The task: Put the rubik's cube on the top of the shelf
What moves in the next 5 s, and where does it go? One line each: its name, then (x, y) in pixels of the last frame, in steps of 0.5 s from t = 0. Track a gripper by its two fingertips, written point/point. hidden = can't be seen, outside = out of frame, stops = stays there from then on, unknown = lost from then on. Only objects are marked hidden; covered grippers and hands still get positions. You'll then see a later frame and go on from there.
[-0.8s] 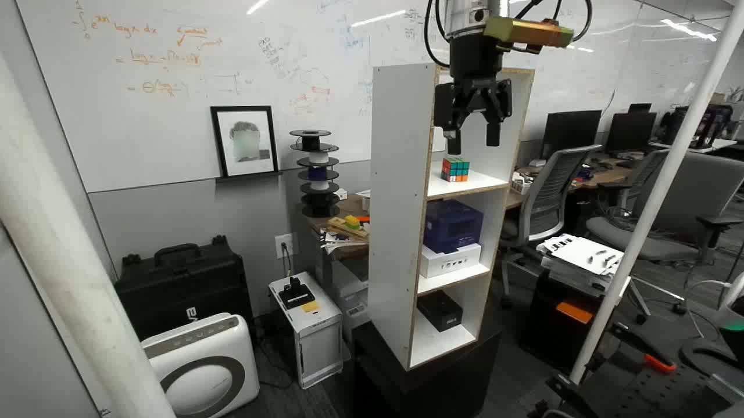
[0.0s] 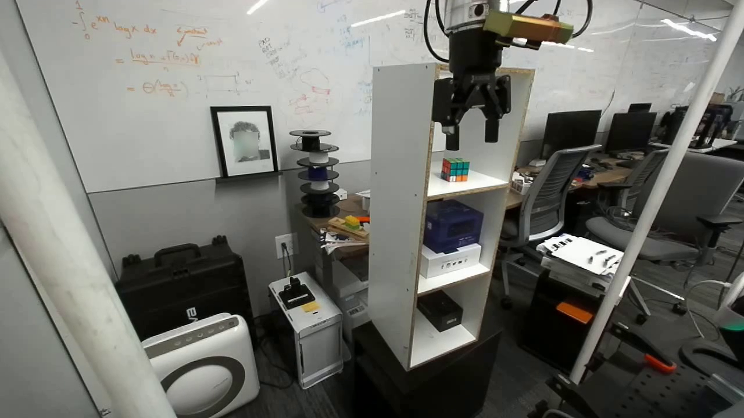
gripper: (490, 142)/(454, 150) (499, 156)/(464, 165) (527, 148)/(492, 153) (507, 152)/(474, 155) (486, 157)/(454, 159) (474, 167)/(444, 168) (464, 173)/(435, 173) stops

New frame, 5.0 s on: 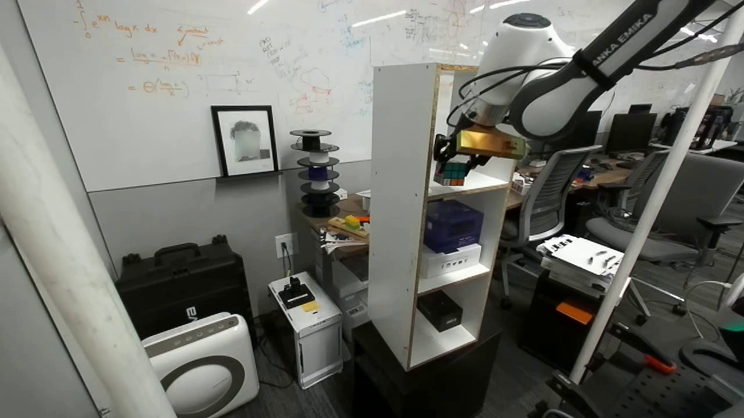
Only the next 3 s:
rubik's cube: (450, 173) (467, 102) (485, 31) (475, 18) (448, 45) (441, 52) (441, 52)
gripper: (461, 174)/(439, 172) (473, 119)/(447, 114) (504, 19)/(475, 10) (493, 18)/(467, 11) (459, 46)/(436, 40) (459, 18)/(423, 7) (498, 2)/outside

